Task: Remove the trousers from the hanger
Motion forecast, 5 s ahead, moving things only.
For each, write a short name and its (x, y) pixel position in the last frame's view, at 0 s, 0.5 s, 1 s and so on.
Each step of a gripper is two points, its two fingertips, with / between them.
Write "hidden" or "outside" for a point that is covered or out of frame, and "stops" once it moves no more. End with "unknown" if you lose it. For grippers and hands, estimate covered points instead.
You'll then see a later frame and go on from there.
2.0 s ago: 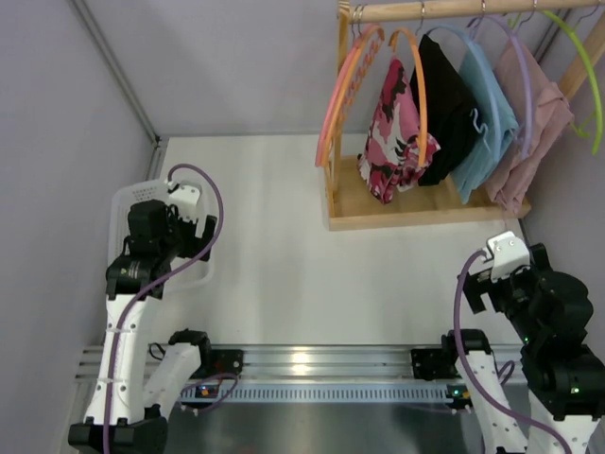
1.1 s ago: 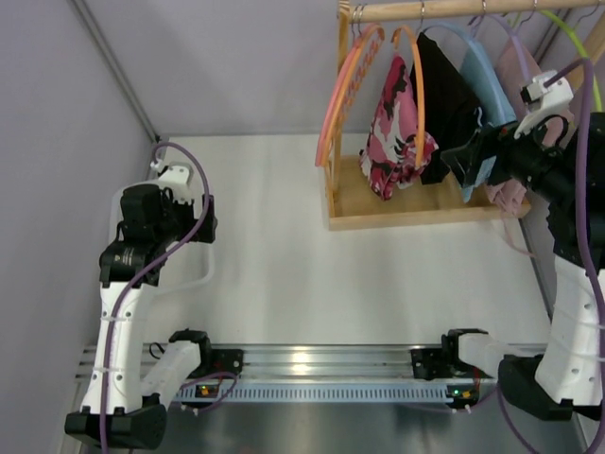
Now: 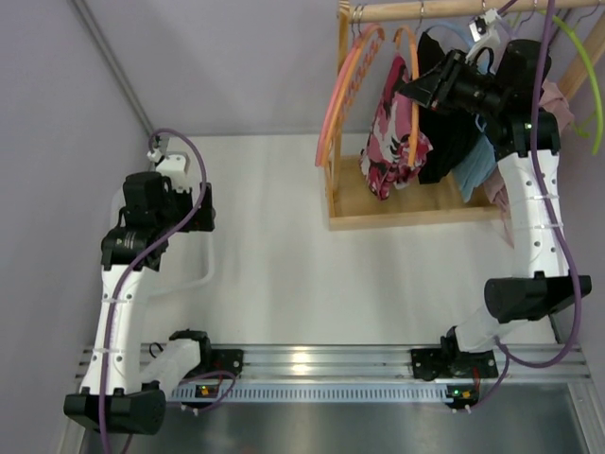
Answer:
pink camouflage trousers: (394, 138) (383, 128) (383, 138) (393, 138) (405, 135) (408, 162) (423, 184) (432, 204) (427, 202) (434, 180) (432, 183)
orange hanger: (408, 91) (396, 89) (397, 87) (411, 81) (426, 81) (431, 112) (444, 145) (447, 169) (446, 167) (456, 147) (456, 149)
black trousers: (445, 110) (441, 110) (444, 110) (441, 109) (441, 109) (442, 105) (438, 101) stops
robot's left gripper: (174, 210)/(211, 214) (174, 204)/(211, 208) (176, 172)/(214, 178) (183, 161)/(221, 169) (191, 154)/(227, 166) (240, 146)/(269, 173) (349, 177)/(365, 217) (408, 203)/(424, 238) (412, 198)/(431, 231) (402, 206)/(423, 242) (407, 207)/(417, 223)
robot's right gripper: (398, 90)/(401, 92) (386, 90)/(387, 90) (386, 76)/(386, 77) (404, 66)/(404, 67) (422, 57)/(422, 58) (432, 102)/(431, 102) (440, 136)/(440, 136) (439, 154)/(438, 154) (440, 150)/(440, 151) (450, 131)/(450, 132) (450, 132)/(450, 133)

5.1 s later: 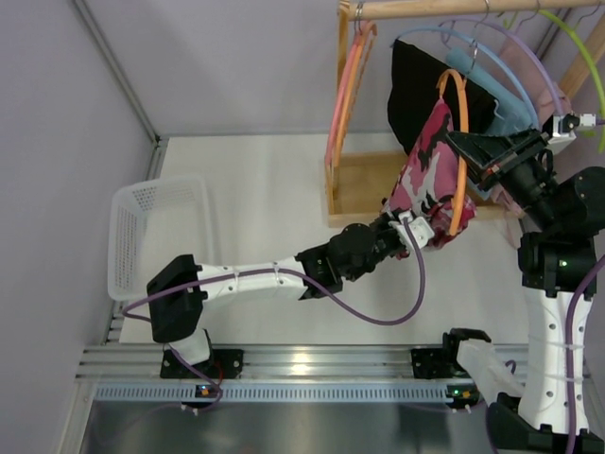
pink camouflage trousers: (431, 184) (432, 197) (419, 203) (420, 184) (423, 205) (428, 213) (423, 217) (425, 216) (417, 216) (412, 221) (405, 227)
orange hanger: (456, 149) (449, 164) (438, 177) (440, 157) (437, 172) (436, 176) (436, 178) (436, 177) (434, 177) (431, 183) (428, 189)
robot's left gripper: (408, 209)/(414, 218) (404, 201)/(405, 201) (404, 172)/(405, 173) (394, 176)/(394, 177) (392, 181)/(402, 194) (405, 192)/(423, 216) (410, 186)/(430, 209) (413, 186)/(428, 203) (415, 195)/(418, 197) (411, 195)/(413, 198) (410, 190)/(412, 193)
robot's right gripper: (449, 133)/(449, 134) (440, 149)/(440, 149) (431, 162)/(431, 163) (433, 149)/(433, 150) (427, 158)/(427, 159) (428, 157)/(428, 158) (428, 159)/(428, 159) (429, 158)/(428, 158) (428, 157)/(428, 158) (424, 166)/(424, 167) (420, 171)/(420, 171)

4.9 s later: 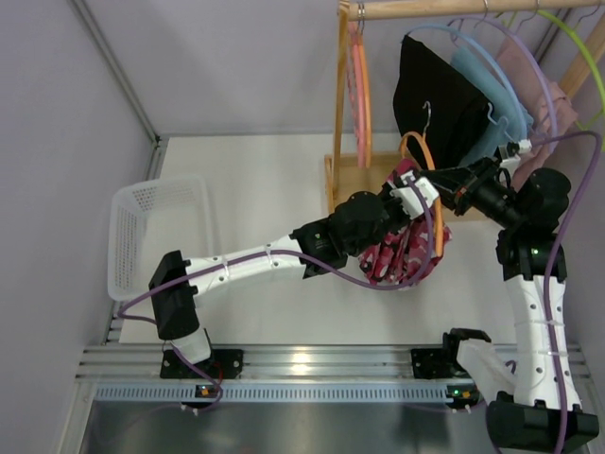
pink camouflage trousers: (405, 231) (406, 218) (413, 210) (419, 210) (413, 204) (407, 207) (404, 209) (406, 207) (405, 203) (408, 189) (408, 159)
orange hanger: (428, 191) (427, 182) (431, 177) (434, 175) (434, 172) (435, 175) (438, 179) (439, 180) (440, 198) (451, 212) (452, 229)
robot's left gripper: (410, 191)/(412, 193) (410, 185)/(412, 188) (410, 178)/(420, 189) (411, 178)/(425, 194) (415, 181)/(417, 184) (413, 178)/(415, 181) (410, 181)/(413, 184) (412, 178)/(414, 182) (416, 154)/(419, 157) (412, 141)/(414, 144) (417, 93)/(420, 96)
robot's right gripper: (420, 173)/(420, 174) (420, 167)/(420, 167) (424, 161)/(423, 162) (425, 159)/(425, 160) (427, 157)/(426, 157) (426, 160)/(426, 161) (439, 166)/(439, 166) (438, 171)/(438, 171) (434, 186)/(434, 187) (448, 193)/(448, 194) (444, 220)/(444, 221)

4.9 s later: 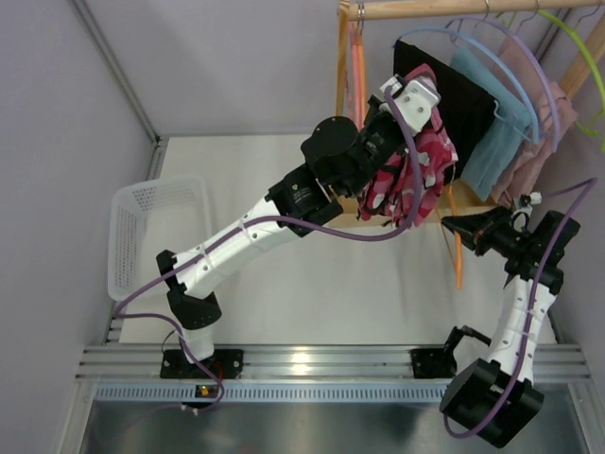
pink camouflage trousers: (409, 153) (402, 198) (320, 217) (236, 203) (137, 205) (87, 268) (105, 263) (158, 236) (159, 226) stops
orange hanger: (452, 227) (455, 239) (457, 238) (460, 236) (463, 235) (465, 230) (465, 230) (465, 230) (472, 213) (468, 209) (452, 234)
black trousers: (439, 105) (439, 106) (439, 109) (440, 112) (435, 104) (440, 110) (436, 106) (438, 110) (435, 107) (433, 109) (426, 103)
light blue hanger: (475, 82) (475, 82) (472, 83) (471, 87) (466, 85) (469, 88) (467, 86) (470, 87) (469, 86) (464, 88) (456, 86)
robot's left gripper: (417, 94)/(421, 97) (407, 143)/(410, 146) (322, 165)/(325, 168) (209, 149)/(213, 150) (80, 162)/(84, 160) (18, 235)/(22, 231) (42, 240)/(46, 237) (88, 210)/(91, 208) (137, 192)/(139, 190) (151, 196)/(173, 187) (126, 169)/(162, 152)
robot's right gripper: (444, 218)/(444, 218) (443, 228)/(443, 229) (444, 229)/(444, 230) (447, 227)/(447, 227) (449, 223)/(449, 223) (451, 219)/(451, 220) (451, 219)/(451, 220) (451, 219)/(451, 220) (455, 213)/(455, 213) (449, 219)/(449, 219) (437, 236)/(437, 236)

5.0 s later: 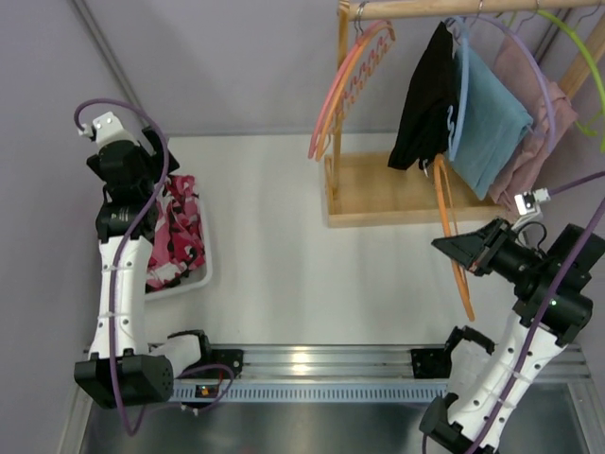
orange hanger: (451, 236) (429, 273) (454, 203) (454, 140) (425, 98) (405, 88) (385, 90) (371, 92) (374, 93) (370, 94) (367, 94)
black trousers: (425, 102) (437, 112) (434, 107) (436, 111) (436, 109) (438, 113) (433, 112) (437, 112) (435, 108) stops
light blue hanger: (456, 86) (461, 92) (465, 89) (467, 89) (461, 87) (459, 88) (456, 88) (460, 89) (462, 87) (466, 86) (468, 86)
robot's right gripper: (434, 240)/(435, 241) (413, 270)/(414, 270) (436, 216)/(436, 216) (441, 144)/(441, 145) (410, 89)/(410, 89) (391, 75)/(391, 76) (365, 82)/(365, 82) (356, 81)/(359, 89) (389, 75)/(398, 93) (426, 101)/(441, 110) (466, 94)/(509, 86)

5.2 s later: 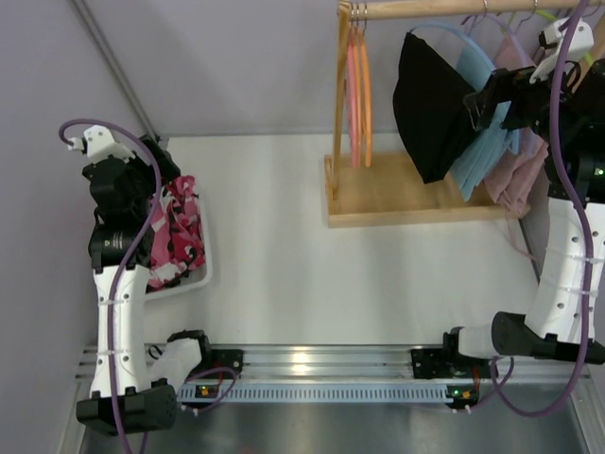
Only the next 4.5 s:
black trousers: (434, 108) (435, 106) (432, 103) (427, 108) (423, 102) (416, 144) (413, 182) (427, 196) (415, 197) (424, 217)
light blue hanger: (470, 86) (469, 84) (465, 82) (460, 90) (463, 89) (461, 131) (460, 171) (463, 190) (453, 195) (452, 205)
robot's left gripper: (128, 171)/(165, 154) (130, 173)/(166, 155) (131, 173)/(167, 156) (129, 171)/(165, 154) (131, 163)/(170, 150) (174, 151)/(212, 163) (264, 197)/(286, 229) (366, 211)/(382, 254) (398, 216)/(420, 255) (397, 194)/(424, 231)
robot's right gripper: (466, 98)/(510, 90) (462, 91)/(499, 85) (463, 83)/(477, 83) (464, 79)/(466, 79) (472, 71)/(473, 71) (478, 105)/(480, 105) (462, 174)/(464, 174) (466, 187)/(467, 188) (461, 185)/(461, 187) (449, 189)/(449, 190)

